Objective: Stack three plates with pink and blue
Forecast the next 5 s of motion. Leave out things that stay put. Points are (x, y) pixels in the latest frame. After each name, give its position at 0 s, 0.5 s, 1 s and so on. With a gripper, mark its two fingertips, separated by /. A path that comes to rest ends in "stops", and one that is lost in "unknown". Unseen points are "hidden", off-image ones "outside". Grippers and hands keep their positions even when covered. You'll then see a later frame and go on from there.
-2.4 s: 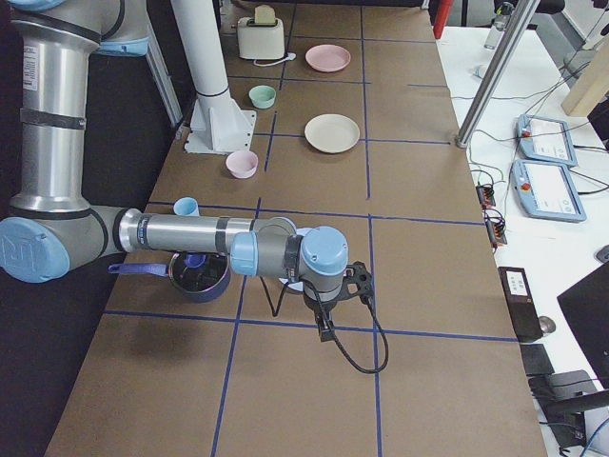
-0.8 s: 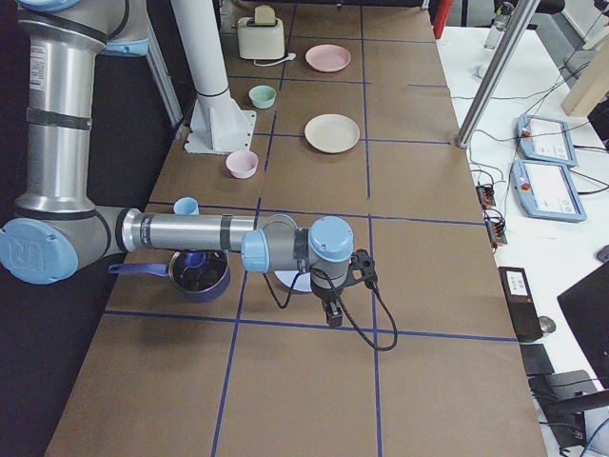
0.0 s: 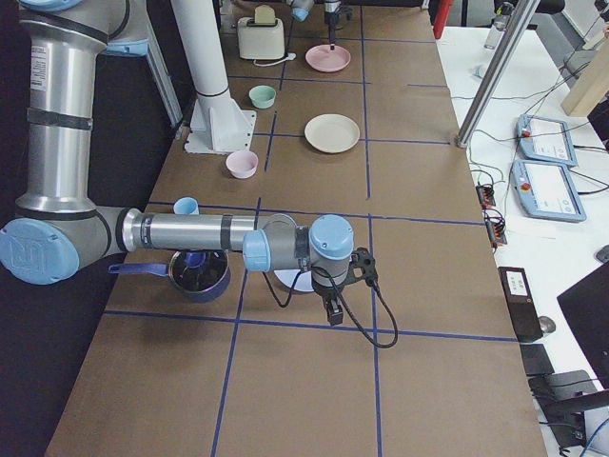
pink plate: (327, 58) (327, 58) (332, 73) (337, 90) (342, 108) (334, 124) (332, 130) stops
robot's left gripper: (332, 43)/(332, 50) (330, 49)/(331, 52) (330, 51)/(330, 51) (342, 57)/(343, 57) (340, 90)/(341, 90) (328, 109)/(329, 109) (329, 109)/(331, 113) (345, 70)/(345, 77) (344, 22)/(340, 28) outside/(332, 4) outside

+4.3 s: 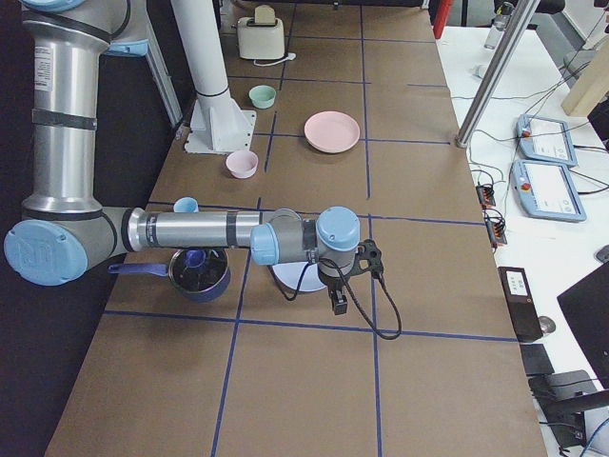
light blue plate: (306, 260) (306, 260) (306, 260) (306, 260) (307, 258) (308, 245) (338, 180) (339, 159) (335, 144) (332, 130) (332, 130)
robot's left gripper: (339, 6)/(336, 12) outside/(328, 0) stops
robot's right gripper: (329, 276)/(337, 308) (323, 279)/(327, 310) (318, 281)/(318, 310) (308, 281)/(309, 307) (306, 291)/(306, 295) (309, 269)/(309, 271) (337, 207)/(337, 208) (343, 155)/(343, 156) (329, 143)/(329, 145) (332, 139)/(330, 151) (352, 153)/(353, 172)

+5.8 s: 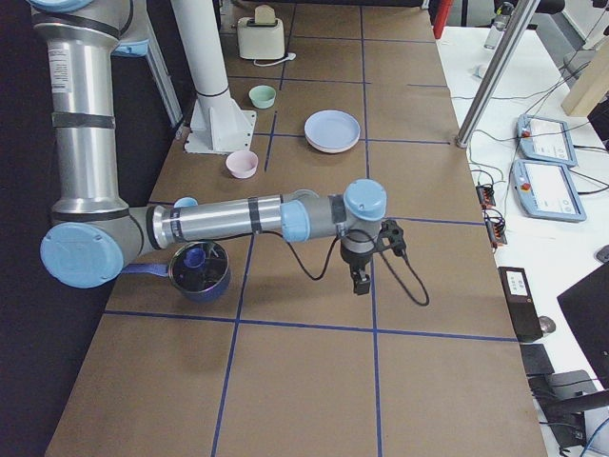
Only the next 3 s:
robot's right gripper: (347, 262)/(357, 291) (318, 292)/(323, 325) stops

